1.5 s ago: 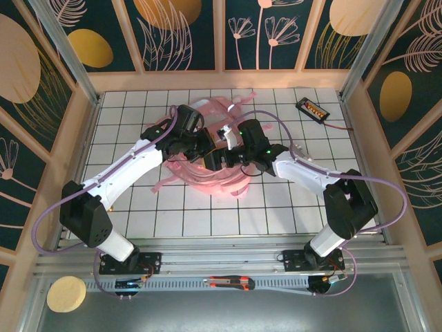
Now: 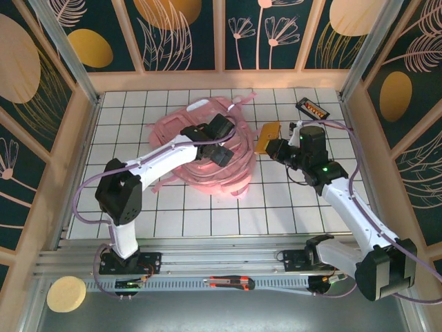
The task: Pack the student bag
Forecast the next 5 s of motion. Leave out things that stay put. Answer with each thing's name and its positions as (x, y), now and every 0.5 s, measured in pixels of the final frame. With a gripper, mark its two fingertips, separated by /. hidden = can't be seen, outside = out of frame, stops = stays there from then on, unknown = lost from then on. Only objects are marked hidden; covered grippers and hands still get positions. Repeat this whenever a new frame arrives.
pink backpack: (205, 146) (209, 147) (213, 148) (216, 149) (226, 153) stops
small orange notebook: (267, 138) (254, 141) (240, 144) (229, 146) (234, 149) (238, 150) hidden hidden hidden hidden hidden
robot's left gripper: (205, 143)/(224, 156) (215, 145)/(216, 147) (221, 134)/(222, 135) (224, 137)/(226, 137) (231, 134)/(232, 134) (222, 130)/(245, 137) (192, 158)/(214, 153) (182, 183)/(197, 169) (191, 172)/(201, 158) (190, 170)/(201, 154) (192, 168)/(203, 153)
robot's right gripper: (266, 146)/(267, 146) (265, 146)/(266, 147) (249, 152)/(249, 153) (221, 145)/(223, 148) (232, 145)/(243, 155) (252, 140)/(264, 148) (257, 153)/(270, 163) (255, 156)/(268, 166) stops

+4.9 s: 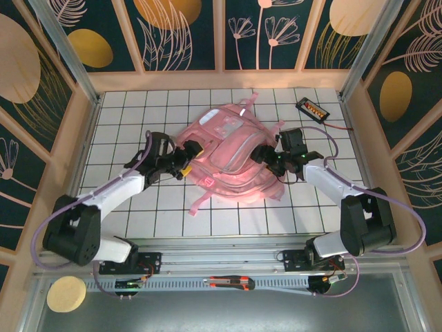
pink backpack: (229, 154) (229, 153) (229, 153) (230, 152) (235, 148) (239, 146) (240, 148) (240, 149) (239, 149) (234, 151) (229, 153)
robot's left gripper: (191, 166)/(202, 150) (196, 165)/(205, 151) (198, 164)/(203, 157) (199, 164)/(199, 164) (209, 157)/(209, 157) (218, 161)/(218, 161) (220, 168)/(220, 167) (219, 170)/(219, 170) (219, 171)/(220, 171) (210, 170)/(210, 170) (197, 169)/(197, 169)
robot's right gripper: (253, 157)/(265, 166) (271, 138)/(290, 149) (255, 157)/(273, 165) (253, 153)/(268, 160) (244, 153)/(264, 161) (240, 169)/(254, 176) (236, 171)/(248, 179) (242, 175)/(248, 179) (246, 178)/(246, 178) (240, 181)/(241, 181) (242, 184)/(242, 184)

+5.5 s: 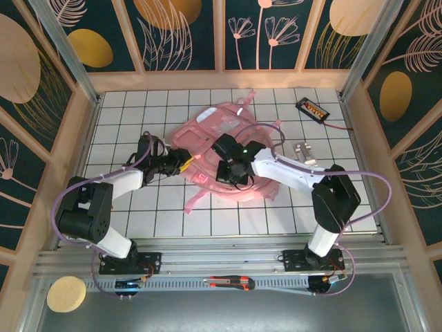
pink backpack: (223, 151) (218, 151) (217, 152) (217, 152) (217, 152) (216, 153) (214, 154) (216, 154) (217, 155) (214, 157) (212, 158)
robot's left gripper: (189, 162)/(193, 157) (178, 169)/(186, 152) (194, 185)/(200, 169) (199, 181)/(202, 170) (205, 174)/(205, 174) (202, 174)/(202, 174) (196, 175)/(196, 175) (188, 166)/(188, 165) (168, 162)/(179, 145) (184, 176)/(187, 159) (188, 174)/(188, 158)
robot's right gripper: (226, 181)/(226, 181) (217, 181)/(217, 181) (211, 179)/(211, 179) (210, 180)/(210, 180) (210, 180)/(210, 180) (213, 181)/(213, 181) (233, 176)/(233, 176) (230, 174)/(230, 174) (215, 177)/(216, 177) (204, 178)/(204, 178) (200, 178)/(200, 178)

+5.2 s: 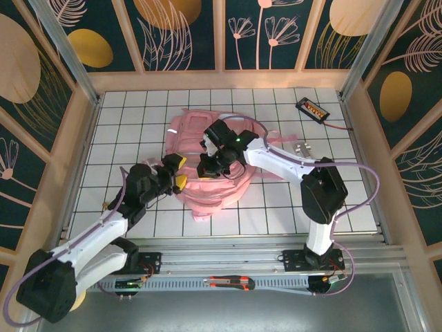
pink backpack: (211, 158) (209, 158) (207, 158) (205, 160) (205, 158) (202, 154) (200, 150) stops
robot's left gripper: (186, 175)/(185, 159) (186, 186)/(186, 170) (187, 177)/(187, 177) (181, 178)/(181, 177) (182, 175)/(182, 174) (184, 172)/(184, 171) (184, 167)/(184, 167) (182, 170)/(182, 169) (178, 177)/(183, 156) (170, 168)/(177, 149) (145, 129)/(169, 121)
robot's right gripper: (199, 178)/(200, 178) (195, 177)/(196, 177) (192, 183)/(192, 183) (219, 184)/(219, 184) (234, 168)/(234, 168) (235, 157)/(235, 157) (241, 143)/(245, 137) (255, 126)/(269, 116) (248, 115)/(269, 107) (262, 104)/(286, 98) (285, 104)/(311, 104)

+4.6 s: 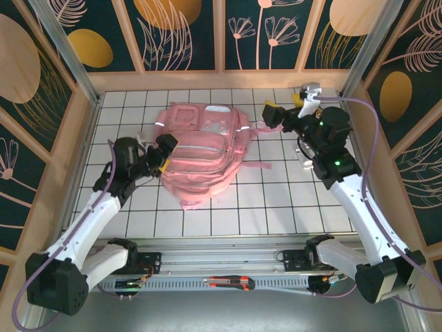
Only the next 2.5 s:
robot's left gripper: (168, 159)/(177, 141) (139, 131)/(165, 125) (124, 159)/(149, 156) (117, 160)/(141, 156) (122, 153)/(145, 151) (123, 151)/(147, 150)
robot's right gripper: (266, 102)/(291, 96) (290, 106)/(316, 108) (293, 155)/(315, 158) (292, 149)/(315, 149) (294, 149)/(317, 150) (296, 148)/(319, 150)

